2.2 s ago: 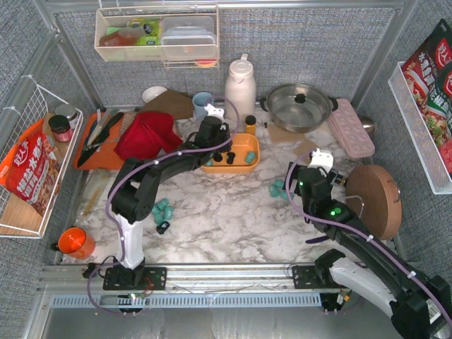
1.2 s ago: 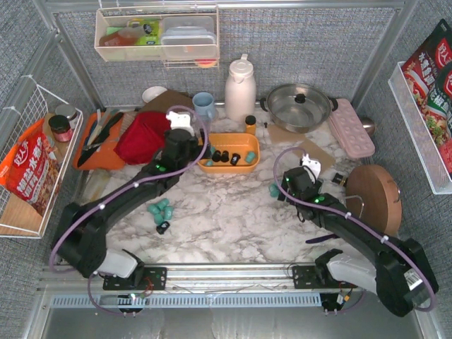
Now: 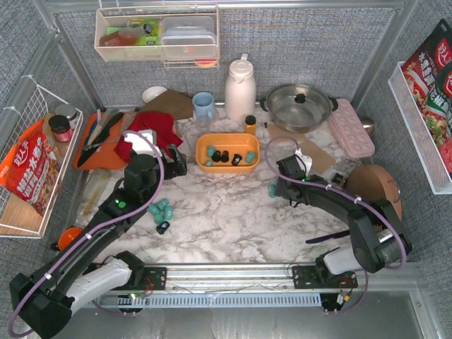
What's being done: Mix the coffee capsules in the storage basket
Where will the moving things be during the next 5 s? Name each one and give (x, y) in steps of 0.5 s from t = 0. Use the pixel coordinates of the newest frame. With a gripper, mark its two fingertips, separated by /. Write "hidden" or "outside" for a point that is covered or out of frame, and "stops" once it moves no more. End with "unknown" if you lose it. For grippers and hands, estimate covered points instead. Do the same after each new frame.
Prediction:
teal coffee capsule: (285, 194) hidden hidden hidden (242, 190) (238, 189) (239, 187) (240, 185) (241, 184) (242, 184) hidden
robot's left gripper: (160, 158)/(185, 154) (161, 159)/(186, 156) (161, 160)/(186, 157) (166, 159)/(190, 157) (184, 160)/(204, 160) (208, 174)/(221, 178) (230, 180)/(238, 189) (238, 184)/(245, 191) (242, 184)/(247, 189) (243, 184)/(247, 189) (231, 167)/(238, 171)
robot's right gripper: (280, 191)/(295, 195) (281, 193)/(294, 196) (284, 193)/(295, 195) (282, 185)/(293, 184) (243, 193)/(249, 182) (234, 196)/(237, 184) (235, 194)/(239, 182) (235, 193)/(239, 181) (236, 193)/(239, 181) (235, 196)/(240, 179) (242, 189)/(252, 170)

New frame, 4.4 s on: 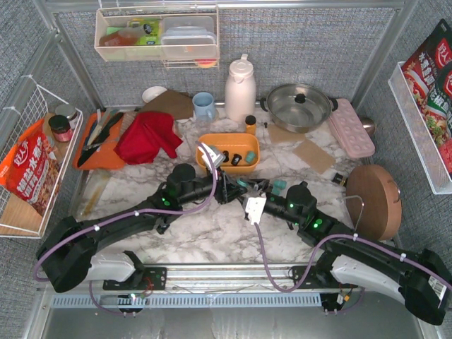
teal coffee capsule: (242, 184) hidden hidden hidden (228, 164) stops
teal coffee capsule: (274, 191) (274, 191) (274, 191) (274, 191) (274, 191) (274, 191) (273, 191) (272, 190) (271, 190) hidden (251, 177)
robot's left gripper: (243, 184)/(247, 189) (235, 173)/(241, 177) (211, 143)/(219, 143) (219, 145)/(227, 145) (205, 147)/(225, 148) (179, 148)/(201, 147) (167, 155)/(191, 153) (169, 157)/(192, 154) (169, 158)/(192, 156) (196, 171)/(215, 182) (234, 176)/(244, 201)
robot's right gripper: (236, 195)/(240, 179) (239, 193)/(248, 173) (267, 171)/(286, 162) (278, 179)/(298, 177) (267, 183)/(285, 182) (267, 187)/(279, 185) (267, 190)/(276, 188) (266, 189)/(274, 188) (267, 188)/(273, 187) (261, 176)/(268, 174) (249, 175)/(253, 172)

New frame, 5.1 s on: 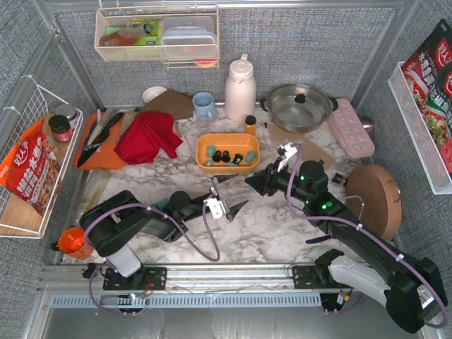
teal coffee capsule: (251, 177) (248, 181) (246, 183) (245, 183) (240, 176) (227, 159) hidden (230, 157) (228, 147) stops
robot's left gripper: (239, 175)/(249, 200) (242, 174)/(253, 198) (244, 177)/(252, 194) (246, 179)/(251, 192) (244, 177)/(250, 190) (224, 153)/(233, 163) (218, 132)/(229, 135) (216, 139)/(231, 140) (207, 134)/(229, 138) (191, 143)/(214, 146) (181, 158)/(204, 162)
robot's right gripper: (246, 179)/(251, 175) (242, 184)/(245, 180) (240, 185)/(243, 181) (239, 185)/(243, 181) (239, 188)/(248, 179) (258, 174)/(272, 167) (273, 180)/(290, 179) (271, 183)/(289, 184) (273, 183)/(286, 185) (274, 182)/(286, 183) (275, 168)/(287, 169)

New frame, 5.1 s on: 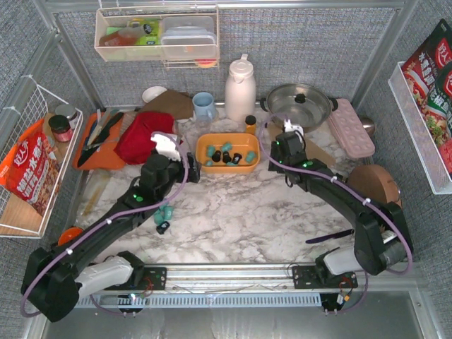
robot's left gripper: (177, 161)/(201, 163) (161, 173)/(185, 169) (151, 186)/(174, 179) (150, 192)/(173, 184) (140, 207)/(162, 193) (144, 222)/(161, 209) (151, 224)/(164, 215) (152, 220)/(162, 214) (154, 205)/(159, 202) (179, 157)/(185, 155) (212, 131)/(218, 131)
robot's right gripper: (272, 162)/(284, 163) (238, 143)/(250, 142) (232, 146)/(245, 143) (232, 142)/(254, 135) (267, 146)/(291, 145) (273, 169)/(295, 168) (271, 171)/(292, 169) stops

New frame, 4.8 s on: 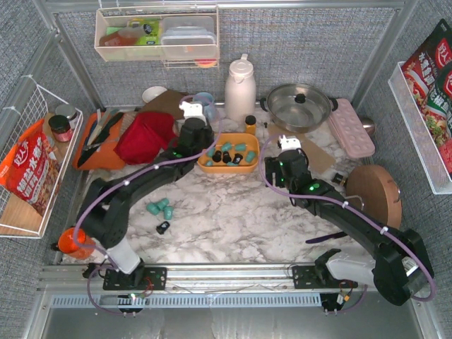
teal coffee capsule: (153, 208) (153, 208) (153, 208) (153, 208) hidden hidden hidden (159, 184) (185, 170) (221, 169) hidden
robot's left gripper: (206, 132)/(213, 132) (205, 133)/(224, 132) (171, 174)/(191, 167) (145, 215)/(161, 203) (144, 217)/(155, 206) (144, 216)/(153, 207) (147, 214)/(153, 207) (151, 194)/(158, 189) (180, 164)/(187, 166) (221, 166)/(227, 175) (230, 168)/(235, 178)
robot's right gripper: (268, 173)/(289, 170) (268, 173)/(290, 170) (267, 175)/(289, 171) (258, 177)/(278, 172) (248, 183)/(266, 175) (247, 183)/(265, 175) (247, 183)/(264, 175) (244, 181)/(262, 172) (236, 175)/(253, 164) (230, 173)/(246, 166) (225, 173)/(238, 169)

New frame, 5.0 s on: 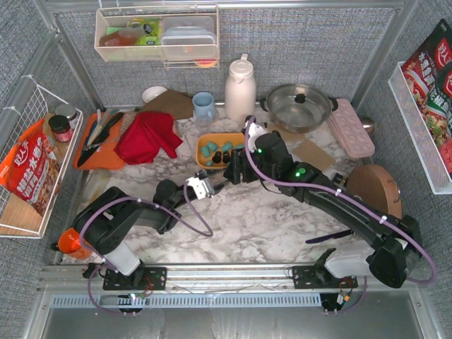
robot's left gripper: (231, 168)/(235, 178) (234, 167)/(238, 177) (230, 162)/(241, 186) (200, 162)/(219, 179) (173, 171)/(196, 173) (163, 201)/(185, 194) (156, 221)/(175, 212) (159, 213)/(175, 209) (162, 215)/(176, 211) (166, 211)/(178, 208) (166, 207)/(176, 204)
robot's right gripper: (224, 174)/(238, 169) (227, 174)/(235, 172) (228, 174)/(236, 171) (238, 151)/(247, 148) (238, 148)/(253, 144) (244, 153)/(263, 149) (249, 170)/(268, 165) (251, 175)/(268, 170) stops

